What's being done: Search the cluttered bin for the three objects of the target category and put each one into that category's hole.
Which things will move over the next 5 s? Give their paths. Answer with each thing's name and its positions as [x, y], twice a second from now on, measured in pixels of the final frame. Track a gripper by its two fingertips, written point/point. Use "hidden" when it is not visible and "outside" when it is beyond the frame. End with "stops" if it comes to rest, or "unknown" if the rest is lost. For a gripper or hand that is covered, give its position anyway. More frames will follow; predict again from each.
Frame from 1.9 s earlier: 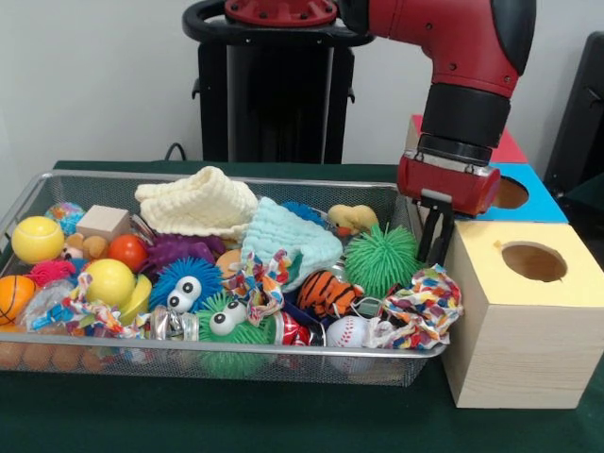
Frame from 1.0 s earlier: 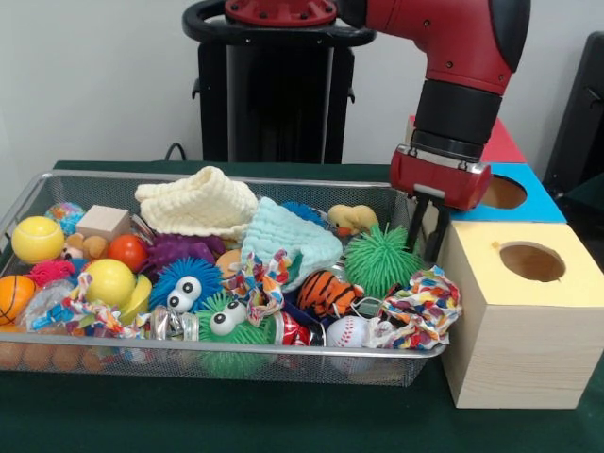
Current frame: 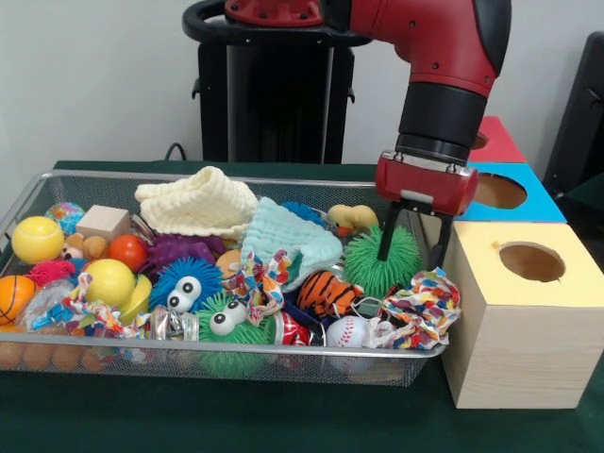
gripper: [418, 270]/[383, 260] [402, 282]/[365, 272] [327, 307]/[290, 292] [269, 318]/[233, 300] [307, 309]/[271, 289] [332, 301]/[296, 280] [326, 298]/[292, 275] [326, 281]/[297, 258] [326, 271]/[301, 247] [337, 272]/[313, 249] [333, 272]/[311, 249]

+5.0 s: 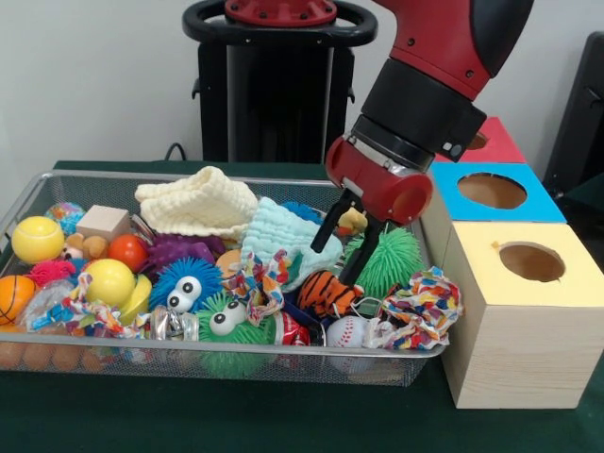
gripper: [333, 272]/[311, 249] [333, 263]/[312, 240] [342, 263]/[322, 240] [348, 265]/[328, 242] [349, 269]/[329, 246] [343, 277]/[325, 254] [337, 281]/[322, 258] [373, 278]/[362, 254] [390, 272]/[382, 249] [421, 283]/[410, 262] [442, 313]/[428, 296]

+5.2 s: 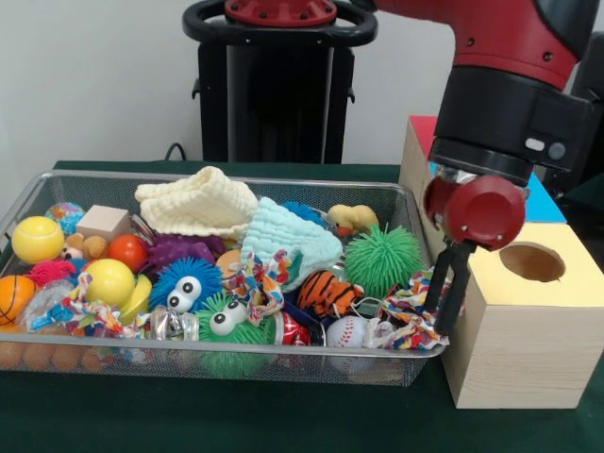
crumpled multicolored wrapper: [420, 310] [420, 310] [420, 311] [419, 313] [417, 316] [415, 317] [416, 315] [414, 310] [407, 279] [384, 243] [385, 235]
gripper: [436, 324]/[424, 308] [399, 324]/[390, 307] [398, 318]/[390, 300] [409, 331]/[403, 311] [409, 336]/[405, 315] [404, 327]/[404, 327] [401, 324]/[401, 324] [402, 319]/[402, 319] [395, 272]/[395, 272] [372, 232]/[372, 232] [376, 231]/[376, 231]

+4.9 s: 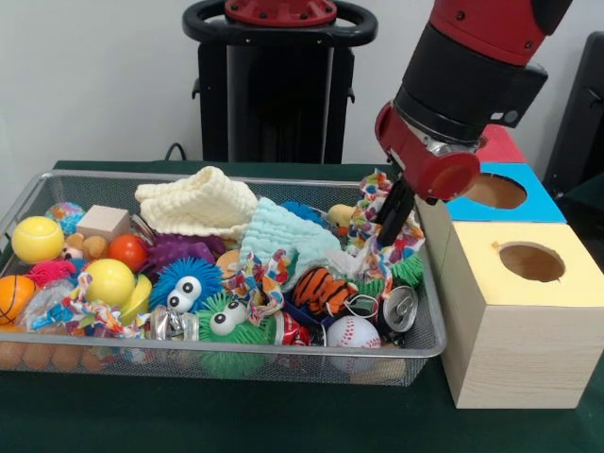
crumpled multicolored wrapper: [381, 235] [402, 234] [444, 211] [476, 200] [505, 203] [521, 212] [522, 243] [520, 268] [531, 267] [545, 247] [553, 233]
gripper: [374, 231]/[374, 231] [398, 231]/[398, 231] [439, 209]/[439, 209] [471, 197]/[471, 197] [498, 199]/[498, 199] [523, 202]/[523, 202] [513, 239]/[513, 239] [507, 285]/[507, 285] [517, 283]/[517, 283] [542, 242]/[542, 242] [557, 220]/[557, 220]

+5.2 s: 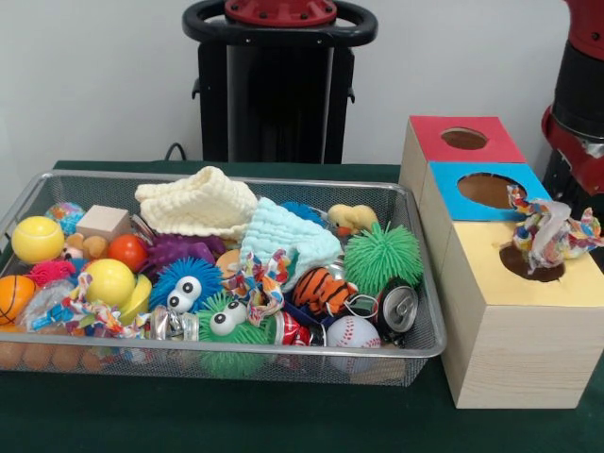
crumpled multicolored wrapper: [555, 231] [540, 245] [527, 254] [527, 261] [527, 268] [527, 268] [528, 269] [527, 266] [526, 256] hidden hidden
gripper: [556, 221]/[556, 221] [538, 254]/[538, 254] [512, 271]/[512, 271] [501, 296]/[501, 296] [494, 308]/[494, 308] [495, 309]/[491, 306] [495, 309]/[488, 303] [496, 308]/[487, 300] [516, 263]/[503, 247] [517, 191]/[499, 163] [530, 185]/[507, 155]

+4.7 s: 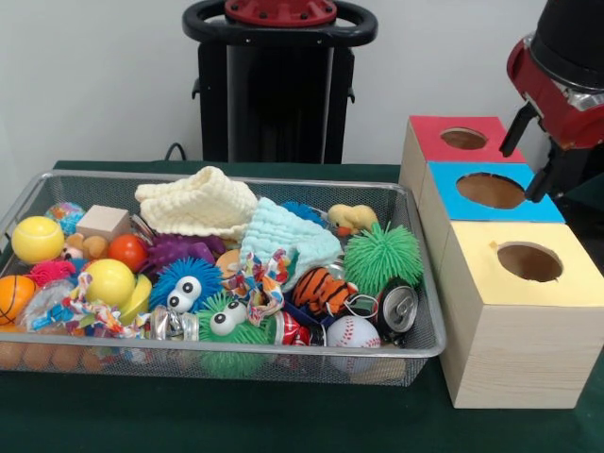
gripper: [520, 187]/[499, 156] [531, 185]/[508, 155] [487, 198]/[462, 169] [345, 245]/[310, 223] [237, 247]/[206, 226] [276, 243]/[243, 224] [325, 251]/[288, 234] [327, 268]/[285, 253] [314, 269]/[274, 255] [314, 268]/[275, 254] [292, 270]/[254, 256]

